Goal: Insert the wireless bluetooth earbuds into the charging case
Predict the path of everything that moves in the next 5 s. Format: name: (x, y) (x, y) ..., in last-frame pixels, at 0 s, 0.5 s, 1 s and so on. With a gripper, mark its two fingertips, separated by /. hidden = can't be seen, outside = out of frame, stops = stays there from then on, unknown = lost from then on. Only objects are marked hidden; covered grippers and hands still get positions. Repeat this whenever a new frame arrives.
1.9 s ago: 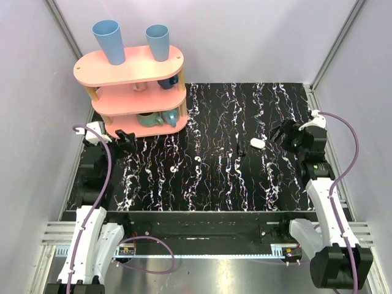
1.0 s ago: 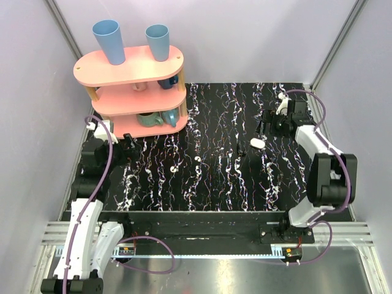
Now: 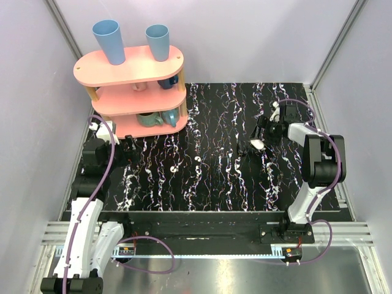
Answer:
white charging case: (257, 144) (256, 145) (256, 145) (255, 145) (255, 144) (244, 143) (218, 147) (209, 164) (205, 163) stops
left gripper: (129, 137)/(139, 153) (129, 137)/(139, 153) (129, 137)/(139, 153) (129, 137)/(139, 153) (127, 136)/(137, 152) (129, 137)/(141, 154) (151, 147)/(164, 157) (182, 163)/(187, 171) (193, 163)/(196, 172) (200, 162)/(203, 172) (204, 161)/(205, 168)
right gripper: (251, 138)/(265, 145) (249, 144)/(262, 147) (249, 146)/(262, 147) (248, 146)/(261, 148) (249, 146)/(259, 147) (240, 144)/(248, 144) (216, 149)/(221, 146) (208, 168)/(211, 161) (205, 167)/(208, 160) stops

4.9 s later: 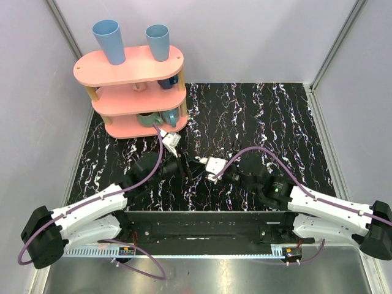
white charging case: (205, 161) (206, 162) (201, 161) (189, 160) (184, 160) stops
left gripper: (203, 161)/(205, 168) (205, 162)/(206, 167) (201, 160)/(202, 165) (188, 160)/(191, 165) (182, 159)/(185, 165) (182, 158)/(186, 165) (181, 158)/(185, 164) (180, 157)/(184, 163) (180, 157)/(184, 163) (181, 158)/(185, 165) (180, 158)/(186, 167)
right gripper: (205, 165)/(208, 158) (206, 165)/(208, 158) (207, 173)/(209, 159) (202, 162)/(206, 159) (192, 151)/(198, 160) (186, 152)/(193, 161) stops

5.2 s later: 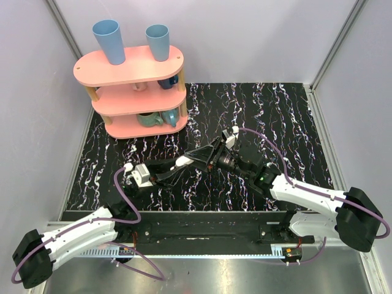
white charging case: (184, 160) (183, 159) (182, 159) (181, 159) (177, 159) (179, 161) (180, 164) (181, 165) (177, 163) (166, 162) (163, 163)
left gripper: (180, 158)/(186, 167) (178, 157)/(186, 168) (179, 157)/(185, 166) (178, 158)/(183, 164) (175, 158)/(179, 164) (176, 160)/(180, 166) (178, 162)/(182, 170) (179, 166)/(182, 173) (176, 165)/(179, 170) (165, 164)/(169, 169) (163, 165)/(166, 170)
right gripper: (185, 154)/(190, 163) (184, 153)/(190, 162) (184, 153)/(190, 163) (185, 153)/(189, 164) (188, 153)/(194, 161) (185, 164)/(197, 177) (183, 165)/(197, 176) (181, 163)/(195, 173) (185, 154)/(197, 165) (214, 138)/(220, 147) (208, 147)/(211, 156)

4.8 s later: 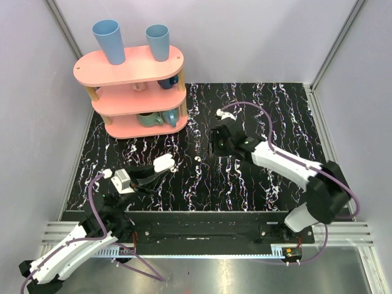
right gripper: (210, 147)/(213, 156) (202, 149)/(205, 156) (199, 151)/(202, 158) (197, 153)/(201, 159) (197, 154)/(201, 158) (196, 153)/(201, 157) (198, 153)/(202, 157) (199, 153)/(203, 158) (199, 155)/(203, 159) stops

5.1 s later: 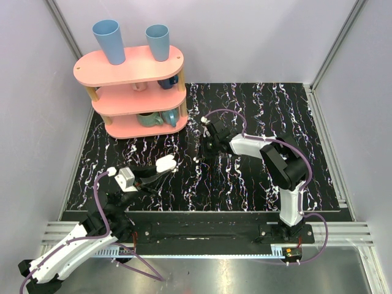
white charging case: (166, 164) (166, 164) (166, 164) (170, 166) (174, 171) (175, 172) (175, 172) (175, 173) (174, 172) (174, 170) (172, 168)
white earbud: (196, 160) (197, 159) (201, 147) (196, 149) (188, 164) (186, 170) (184, 171) (182, 171) hidden hidden hidden
left gripper: (165, 165)/(169, 171) (165, 165)/(169, 171) (165, 165)/(169, 171) (169, 168)/(172, 174) (173, 173)/(176, 179) (175, 173)/(178, 179) (175, 174)/(178, 180) (175, 174)/(178, 180) (174, 173)/(177, 179) (173, 171)/(176, 177) (172, 169)/(175, 175)
right gripper: (197, 158)/(200, 160) (197, 157)/(200, 160) (203, 145)/(205, 148) (198, 148)/(198, 150) (190, 162)/(190, 165) (187, 168)/(188, 171) (185, 169)/(185, 172) (182, 168)/(183, 171) stops

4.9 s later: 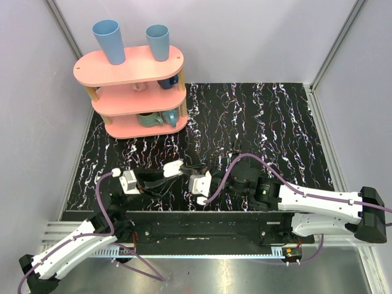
white charging case: (173, 168) (169, 165) (160, 162) (153, 159) (150, 157) (147, 156) stops
left gripper: (173, 170)/(176, 176) (168, 167)/(172, 172) (159, 163)/(163, 168) (153, 161)/(158, 166) (149, 159)/(154, 164) (146, 157)/(152, 162) stops
right gripper: (180, 167)/(181, 170) (182, 164)/(182, 171) (192, 155)/(201, 175) (195, 152)/(200, 167) (181, 160)/(186, 173) (174, 162)/(178, 175) (171, 163)/(175, 175) (171, 165)/(175, 176) (172, 166)/(176, 174) (173, 167)/(176, 172) (174, 163)/(177, 167)

